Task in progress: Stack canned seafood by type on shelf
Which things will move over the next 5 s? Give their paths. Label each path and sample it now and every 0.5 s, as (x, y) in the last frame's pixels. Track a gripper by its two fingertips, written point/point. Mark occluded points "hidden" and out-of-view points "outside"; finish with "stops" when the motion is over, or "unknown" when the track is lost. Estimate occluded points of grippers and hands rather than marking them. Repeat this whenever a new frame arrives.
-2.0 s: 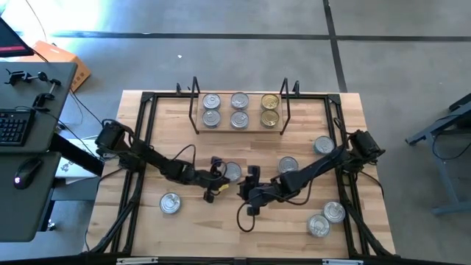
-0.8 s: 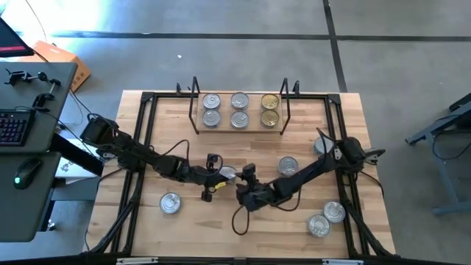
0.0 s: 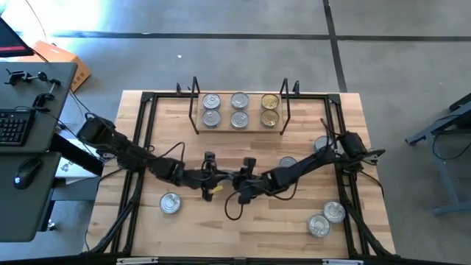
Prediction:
silver can with blue label: (227, 175) (226, 175) (228, 175) (225, 176) (220, 179) (220, 185) (224, 184) (227, 179) (229, 175) (226, 171) (218, 145)
robot's left gripper: (228, 174)/(228, 175) (230, 166)/(229, 179) (227, 173)/(227, 179) (222, 170)/(222, 176) (217, 176)/(217, 184) (215, 184)/(215, 192) (214, 174)/(217, 187) (226, 168)/(226, 181) (233, 166)/(230, 179) (232, 173)/(230, 179) (219, 142)/(219, 147)
robot's right gripper: (232, 179)/(233, 173) (232, 179)/(233, 173) (229, 184)/(231, 172) (240, 193)/(243, 180) (233, 190)/(235, 177) (219, 199)/(220, 184) (224, 187)/(225, 181) (229, 177)/(230, 171) (229, 178)/(230, 172) (231, 180)/(232, 171) (239, 179)/(242, 170)

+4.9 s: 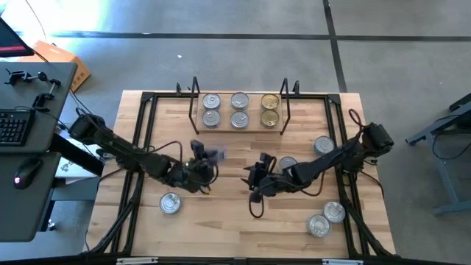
silver can with blue label: (216, 155) (226, 108) (220, 106) (213, 103) (210, 101) stops
silver can: (288, 166) (288, 166) (288, 166) (288, 166) (288, 166) (288, 166) (288, 166) (285, 168) (279, 170) (272, 173) (264, 176)
robot's left gripper: (218, 153)/(219, 159) (228, 104)/(229, 110) (216, 90)/(216, 95) (215, 91)/(215, 98) (214, 95)/(212, 105) (214, 97)/(211, 109) (221, 95)/(219, 109) (231, 141)/(231, 153) (221, 166)/(222, 177) stops
robot's right gripper: (241, 177)/(244, 169) (234, 182)/(236, 173) (235, 185)/(238, 177) (235, 185)/(238, 177) (235, 185)/(238, 177) (235, 185)/(238, 176) (237, 180)/(239, 172) (242, 185)/(244, 177) (260, 182)/(262, 173) (296, 168)/(299, 166) (245, 180)/(245, 179)

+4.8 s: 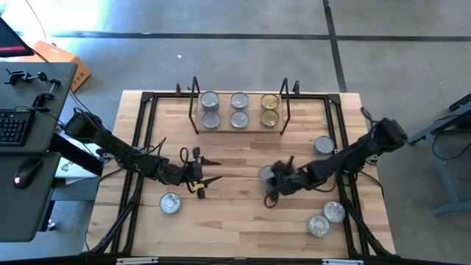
silver can: (269, 175) (256, 177) (244, 178) (242, 178) (242, 177) (242, 177) (244, 177) (246, 177) (249, 169) (256, 128) (270, 102)
robot's left gripper: (221, 165)/(223, 176) (225, 180)/(223, 192) (231, 185)/(229, 196) (230, 186)/(227, 196) (239, 181)/(236, 190) (240, 183)/(238, 186) (244, 181)/(244, 181) (246, 180)/(246, 180) (226, 165)/(226, 165) (227, 178)/(227, 178) (226, 181)/(226, 181)
robot's right gripper: (267, 181)/(267, 181) (263, 175)/(264, 174) (252, 190)/(252, 189) (244, 186)/(244, 185) (245, 194)/(245, 193) (249, 199)/(250, 195) (249, 192)/(250, 181) (243, 184)/(244, 175) (248, 178)/(249, 173) (254, 128)/(255, 122) (267, 101)/(268, 96)

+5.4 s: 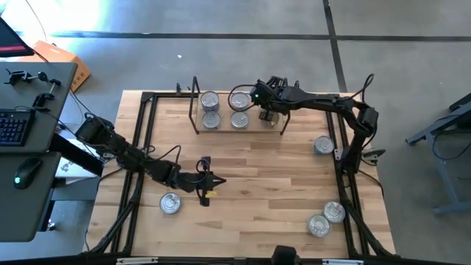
silver can: (333, 212) (333, 212) (333, 212) (333, 212) (333, 212) (333, 212) (333, 212) (286, 199) (247, 188) (240, 186) (236, 190)
robot's left gripper: (226, 181)/(226, 181) (226, 181)/(226, 181) (226, 181)/(226, 181) (226, 181)/(226, 181) (224, 187)/(224, 187) (224, 187)/(224, 187) (225, 187)/(225, 187) (226, 187)/(226, 187) (226, 189)/(226, 189) (226, 196)/(226, 196) (226, 168)/(226, 168)
robot's right gripper: (266, 99)/(268, 94) (266, 102)/(268, 97) (265, 110)/(267, 99) (252, 123)/(255, 112) (280, 190)/(280, 178) (320, 212)/(324, 207) (331, 212)/(332, 211) (288, 196)/(288, 195) (251, 180)/(251, 180) (249, 174)/(249, 173) (253, 202)/(253, 201)

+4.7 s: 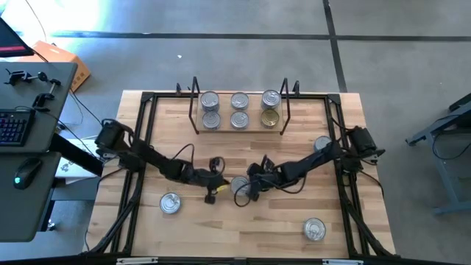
silver can: (240, 186) (234, 192) (235, 194) (237, 197) (237, 197) (243, 198) (240, 191) (238, 183) (236, 177) (238, 177) (240, 177)
robot's left gripper: (229, 185)/(229, 185) (216, 190)/(216, 190) (226, 195)/(226, 195) (232, 173)/(232, 173) (223, 203)/(223, 203) (236, 175)/(236, 175) (222, 202)/(222, 202) (236, 188)/(236, 188) (235, 174)/(235, 174) (233, 182)/(231, 187) (235, 185)/(235, 185)
robot's right gripper: (248, 179)/(248, 178) (252, 195)/(252, 195) (242, 177)/(242, 177) (251, 198)/(252, 197) (247, 182)/(247, 182) (251, 192)/(251, 192) (253, 198)/(255, 195) (247, 195)/(249, 188) (245, 197)/(246, 189) (242, 195)/(244, 187) (244, 196)/(241, 186)

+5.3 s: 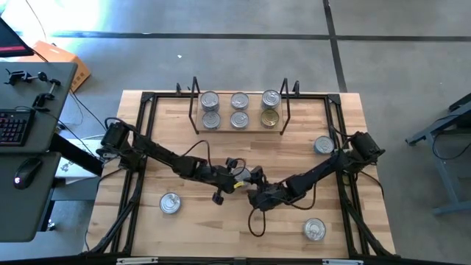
silver can: (241, 177) (242, 177) (242, 177) (245, 178) (249, 180) (253, 168) (260, 136) (266, 120) (270, 116) stops
robot's left gripper: (241, 185)/(241, 185) (241, 187)/(240, 190) (239, 186)/(237, 189) (242, 187)/(242, 187) (247, 187)/(247, 187) (231, 175)/(231, 175) (235, 186)/(235, 186) (235, 188)/(235, 188) (235, 188)/(235, 188) (235, 188)/(235, 188) (234, 192)/(234, 192)
robot's right gripper: (246, 191)/(244, 180) (248, 192)/(249, 182) (249, 197)/(251, 186) (246, 196)/(247, 185) (248, 189)/(247, 179) (249, 186)/(251, 181) (254, 142)/(256, 138) (270, 121)/(271, 116) (269, 124)/(271, 115) (260, 127)/(263, 117) (286, 181)/(286, 171)

